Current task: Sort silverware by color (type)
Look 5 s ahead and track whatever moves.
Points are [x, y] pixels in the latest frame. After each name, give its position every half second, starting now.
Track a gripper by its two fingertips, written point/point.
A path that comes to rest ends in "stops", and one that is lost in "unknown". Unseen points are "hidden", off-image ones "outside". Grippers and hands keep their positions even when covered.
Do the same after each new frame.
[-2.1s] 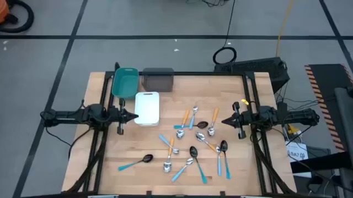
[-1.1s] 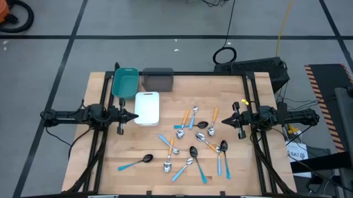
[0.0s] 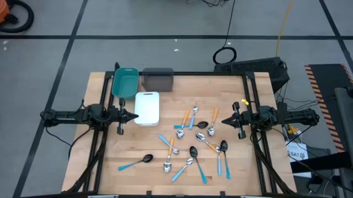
robot's left gripper: [139, 117]/[139, 117] [139, 117]/[139, 117] [139, 117]/[139, 117] [139, 117]/[139, 117] [139, 117]/[139, 117] [139, 117]/[139, 117] [139, 116]/[139, 116] [139, 116]/[139, 116] [138, 116]/[138, 116] [141, 118]/[141, 118] [160, 134]/[160, 134]
robot's right gripper: [221, 124]/[221, 124] [221, 124]/[221, 124] [221, 124]/[221, 124] [223, 121]/[223, 121] [224, 117]/[224, 117] [219, 112]/[219, 112] [211, 115]/[211, 115] [204, 120]/[204, 120] [200, 128]/[200, 128] [195, 134]/[195, 134] [201, 139]/[201, 139]

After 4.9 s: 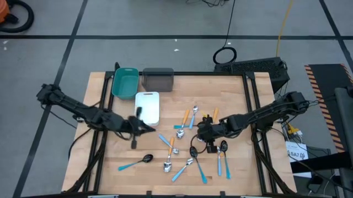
robot's left gripper: [158, 132]/[158, 132] [169, 139]/[169, 139] [169, 137]/[169, 137] [169, 137]/[169, 137] [169, 138]/[169, 138] [168, 141]/[168, 141] stops
robot's right gripper: [200, 138]/[200, 138] [207, 139]/[207, 139] [213, 131]/[213, 130] [213, 121]/[213, 120] [215, 120]/[212, 117] [215, 123]/[212, 119] [215, 123]/[211, 120] [214, 123]/[211, 120] [214, 123]/[213, 122] [214, 124]/[213, 123] [217, 128]/[216, 127]

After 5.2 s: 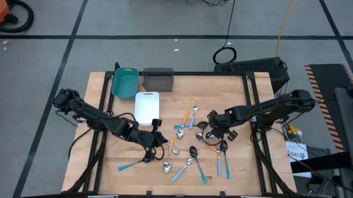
wooden-handled silver spoon: [212, 125] [205, 130] [195, 124] [190, 127] [186, 130] [184, 131] [183, 131] [183, 131] [181, 119] [180, 106] [180, 99]
robot's left gripper: [168, 141]/[168, 141] [169, 140]/[169, 140] [172, 135]/[173, 136] [175, 131]/[176, 136] [175, 133]/[176, 139] [178, 134]/[179, 140] [179, 134]/[180, 141] [181, 132]/[182, 139] [167, 130]/[169, 135] [155, 113]/[158, 119] [149, 108]/[151, 114]
robot's right gripper: [216, 130]/[215, 129] [206, 132]/[206, 130] [199, 124]/[199, 123] [191, 128]/[191, 126] [190, 130]/[190, 128] [184, 132]/[184, 131] [183, 132]/[183, 131] [183, 132]/[183, 130] [182, 120]/[183, 119] [182, 104]/[183, 102] [182, 105]/[182, 103]

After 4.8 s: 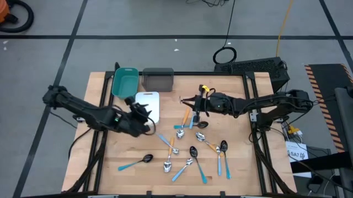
wooden-handled silver spoon: [180, 101] [180, 97] [177, 75] [161, 65] [159, 63] [160, 69] [160, 73] [161, 74] [161, 74] [162, 77] [163, 82]
robot's left gripper: [149, 105]/[152, 110] [150, 113]/[152, 119] [150, 114]/[152, 120] [150, 114]/[152, 120] [148, 112]/[150, 118] stops
robot's right gripper: [182, 102]/[182, 101] [180, 98]/[180, 97] [176, 77]/[176, 75] [163, 67]/[164, 66] [162, 66]/[162, 65] [162, 73]/[162, 72] [164, 76]/[164, 75] [164, 76]/[165, 75] [164, 77]/[165, 75] [166, 79]/[166, 77] [167, 80]/[168, 77]

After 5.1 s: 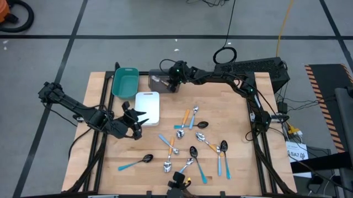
robot's left gripper: [147, 113]/[149, 119] [147, 113]/[149, 119] [147, 113]/[149, 119] [147, 114]/[150, 120] [150, 116]/[152, 122] [151, 116]/[154, 122] [153, 119]/[156, 125] [156, 123]/[158, 129] [162, 133]/[162, 139] [167, 141]/[166, 146] [168, 139]/[166, 145]
robot's right gripper: [167, 80]/[168, 76] [165, 81]/[167, 76] [180, 100]/[180, 95] [191, 121]/[190, 116] [197, 131]/[197, 125] [197, 136]/[197, 130] [192, 139]/[192, 133] [194, 139]/[193, 133] [193, 139]/[192, 133] [193, 139]/[192, 133] [199, 140]/[198, 135]

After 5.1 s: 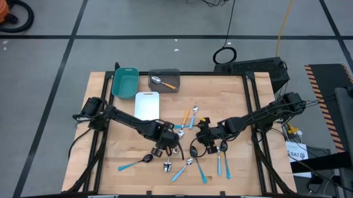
blue-handled silver spoon: [169, 144] [169, 144] [169, 144] hidden hidden hidden hidden [167, 132] [155, 113] [143, 100] [140, 99]
robot's left gripper: [169, 138]/[166, 143] [169, 140]/[166, 145] [168, 140]/[166, 144] [167, 142]/[167, 144] [167, 143]/[166, 144] [167, 141]/[166, 142] [165, 140]/[165, 141] [166, 130]/[166, 131] [158, 111]/[158, 112] [143, 97]/[143, 98] [144, 99]/[145, 100]

